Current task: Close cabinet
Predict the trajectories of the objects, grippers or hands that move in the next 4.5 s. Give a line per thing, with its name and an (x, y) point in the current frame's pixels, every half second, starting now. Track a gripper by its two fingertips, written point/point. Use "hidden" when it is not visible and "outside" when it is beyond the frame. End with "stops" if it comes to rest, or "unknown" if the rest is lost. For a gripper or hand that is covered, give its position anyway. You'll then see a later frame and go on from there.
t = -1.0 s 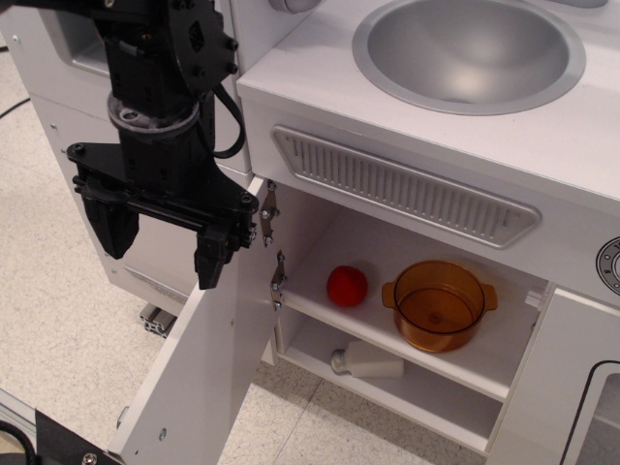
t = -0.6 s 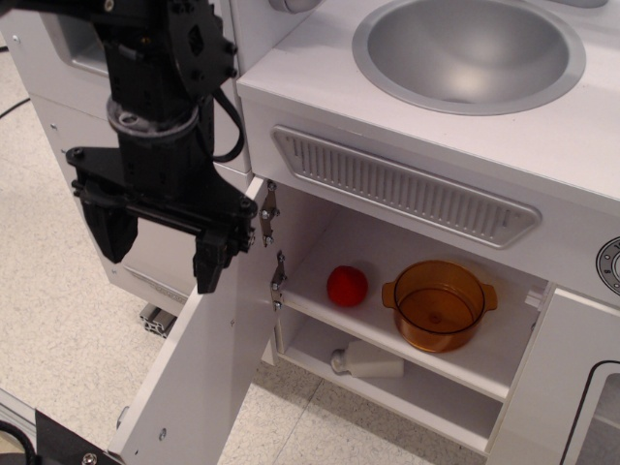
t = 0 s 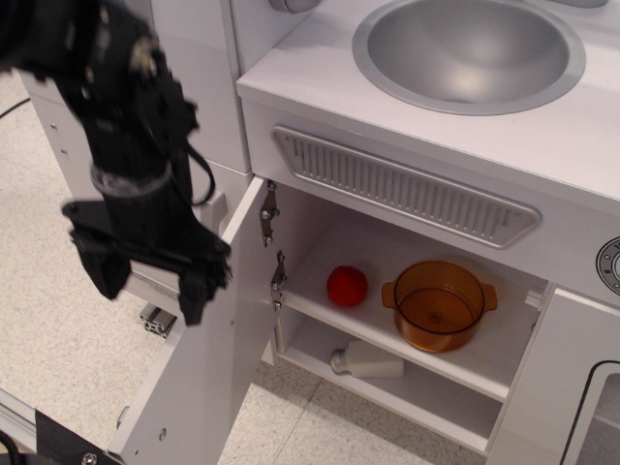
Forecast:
white cabinet door: (204, 360) (216, 362) (276, 372) (315, 359) (310, 360) (316, 358) (345, 346) (377, 318) (392, 297) (392, 297)
black robot gripper: (110, 298)/(192, 325) (166, 336)/(246, 359) (252, 371)/(335, 390) (274, 352)/(360, 376) (154, 332)/(230, 365) (181, 357)/(253, 385) (257, 374)/(329, 398) (304, 366)/(377, 385) (327, 359)/(399, 375) (282, 372)/(356, 393)

